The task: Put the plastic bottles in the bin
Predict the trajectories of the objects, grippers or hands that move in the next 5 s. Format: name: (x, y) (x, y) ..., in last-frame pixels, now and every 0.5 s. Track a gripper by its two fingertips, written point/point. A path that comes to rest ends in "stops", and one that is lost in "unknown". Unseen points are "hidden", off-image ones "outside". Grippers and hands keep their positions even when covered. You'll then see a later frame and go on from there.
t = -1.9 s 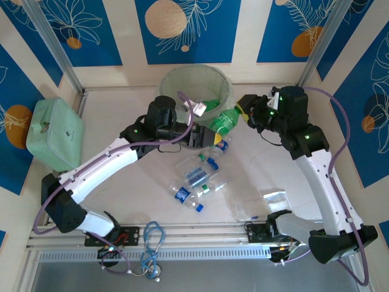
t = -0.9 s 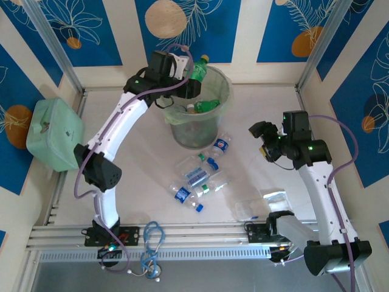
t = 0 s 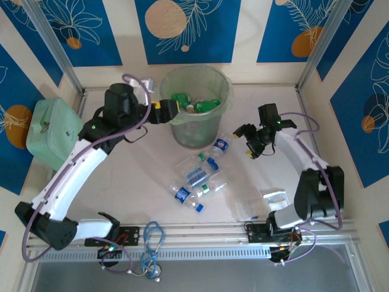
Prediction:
Pepsi bottle with blue cap: (220, 147) (220, 147) (221, 148) (222, 149) (224, 144) (226, 131) (229, 118) (225, 113) (220, 112) (219, 112) (217, 111)
robot's left gripper: (157, 104)/(174, 103) (156, 119)/(172, 115) (159, 120)/(173, 115) (162, 121)/(175, 117) (164, 123)/(177, 118) (194, 124)/(203, 121) (209, 122)/(213, 115) (214, 125)/(218, 121) (214, 125)/(218, 123) (212, 124)/(217, 122) (212, 123)/(215, 122)
robot's right gripper: (239, 138)/(250, 152) (226, 133)/(238, 146) (225, 134)/(236, 146) (226, 140)/(235, 149) (233, 139)/(242, 148) (246, 122)/(253, 132) (242, 98)/(245, 108) (232, 92)/(235, 102) (229, 91)/(231, 101) stops

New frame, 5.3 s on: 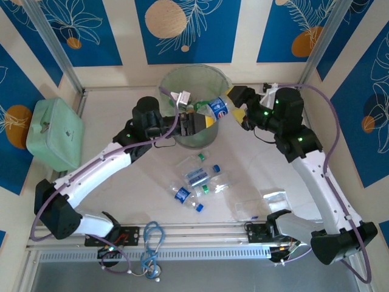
Pepsi bottle with blue cap: (215, 110) (188, 62) (190, 81) (191, 107) stops
clear bottle with green cap: (219, 183) (219, 183) (219, 183) (219, 183) (219, 183) (218, 184) (217, 184) (218, 179) (222, 156) (226, 134) (228, 119)
robot's left gripper: (208, 120)/(212, 119) (181, 79)/(188, 76) (177, 87)/(191, 80) (167, 81)/(180, 75) (164, 110)/(175, 105) (166, 113)/(175, 108) (167, 115)/(176, 110) (167, 115)/(176, 110) (182, 116)/(191, 112) (199, 125)/(209, 127) (206, 134)/(215, 137)
robot's right gripper: (231, 91)/(237, 108) (250, 113)/(261, 131) (252, 120)/(263, 138) (235, 135)/(248, 150) (229, 161)/(241, 175) (224, 169)/(235, 183) (222, 171)/(232, 183) (226, 168)/(234, 177) (237, 132)/(244, 142) (241, 108)/(246, 119) (240, 101)/(244, 112)

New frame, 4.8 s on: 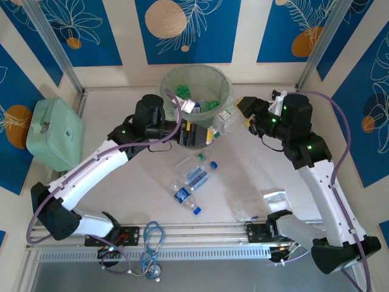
clear bottle with green cap: (229, 119) (227, 118) (223, 115) (214, 106) (205, 96) (205, 92) (207, 88) stops
robot's left gripper: (202, 131)/(212, 134) (209, 135)/(214, 137) (201, 122)/(207, 124) (188, 93)/(197, 93) (186, 90)/(200, 90) (174, 91)/(192, 92) (139, 136)/(153, 129) (159, 160)/(174, 153) (158, 174)/(173, 169) (159, 188)/(176, 181) (164, 193)/(180, 184)
robot's right gripper: (241, 102)/(244, 112) (238, 101)/(242, 112) (248, 95)/(255, 114) (253, 110)/(260, 129) (256, 112)/(262, 132) (255, 114)/(262, 133) (242, 123)/(250, 140) (224, 142)/(236, 157) (223, 149)/(235, 164) (222, 151)/(234, 165) (225, 150)/(238, 165)

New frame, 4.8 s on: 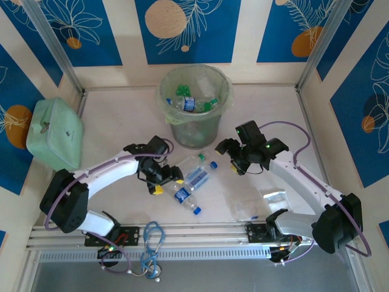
small blue-label bottle: (184, 197) (184, 198) (184, 198) (185, 155) (187, 114) (189, 110) (189, 106) (187, 97) (188, 91) (192, 110) (193, 110)
robot's left gripper: (162, 190)/(179, 182) (164, 195)/(179, 185) (168, 196)/(179, 187) (168, 174)/(178, 166) (172, 115)/(175, 104) (178, 101)/(179, 91) (180, 103)/(181, 93) (160, 105)/(171, 91) (131, 125)/(149, 115) (139, 131)/(155, 124) (144, 142)/(157, 135)
robot's right gripper: (222, 150)/(235, 164) (231, 152)/(242, 167) (236, 155)/(247, 171) (228, 144)/(240, 158) (209, 119)/(220, 128) (207, 114)/(216, 121) (209, 109)/(214, 114) (209, 100)/(212, 103) (203, 86)/(207, 90) (214, 86)/(224, 96) (225, 146)/(234, 155)

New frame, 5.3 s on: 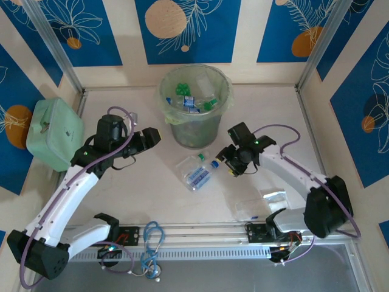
large blue-label water bottle: (201, 176) (201, 176) (201, 173) (202, 162) (203, 151) (200, 115) (195, 99) (190, 99) stops
robot's left gripper: (145, 141)/(157, 135) (148, 142)/(160, 136) (152, 142)/(163, 135) (153, 142)/(164, 135) (155, 140)/(165, 134) (157, 139)/(168, 134) (158, 141)/(168, 137) (160, 144)/(173, 140) (169, 155)/(185, 157) (173, 161)/(188, 171) (175, 161)/(188, 172)
robot's right gripper: (223, 159)/(232, 169) (216, 155)/(225, 165) (215, 159)/(222, 168) (216, 161)/(220, 165) (218, 142)/(222, 147) (219, 82)/(222, 88) (215, 72)/(218, 77) (213, 68)/(222, 84) (227, 81)/(235, 96) (239, 127)/(249, 141) (243, 139)/(252, 154)

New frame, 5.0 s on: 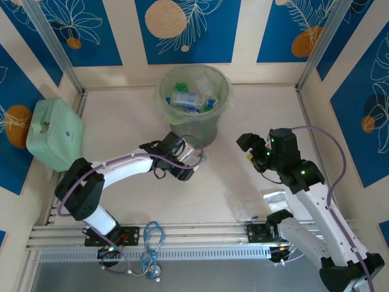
clear bottle with green cap: (205, 88) (205, 88) (205, 88) (205, 88) (205, 88) (205, 88) (205, 88) (205, 88) (206, 88) (208, 89) (214, 91)
clear bottle with green cap: (190, 164) (193, 163) (197, 163) (200, 159) (203, 155) (205, 144) (202, 113) (200, 81) (194, 67) (187, 83) (192, 87)
robot's left gripper: (175, 161)/(188, 172) (179, 162)/(188, 171) (185, 164)/(192, 172) (192, 153)/(199, 164) (192, 149)/(198, 161) (187, 141)/(201, 162) (147, 110)/(174, 116) (135, 125)/(157, 118) (138, 127)/(158, 119) stops
robot's right gripper: (243, 140)/(252, 154) (248, 138)/(255, 153) (252, 128)/(259, 142) (229, 126)/(238, 136) (221, 136)/(228, 141) (221, 137)/(226, 140) (227, 98)/(232, 102) (223, 70)/(227, 78) (212, 60)/(217, 67) (203, 77)/(211, 87) (221, 67)/(234, 84)

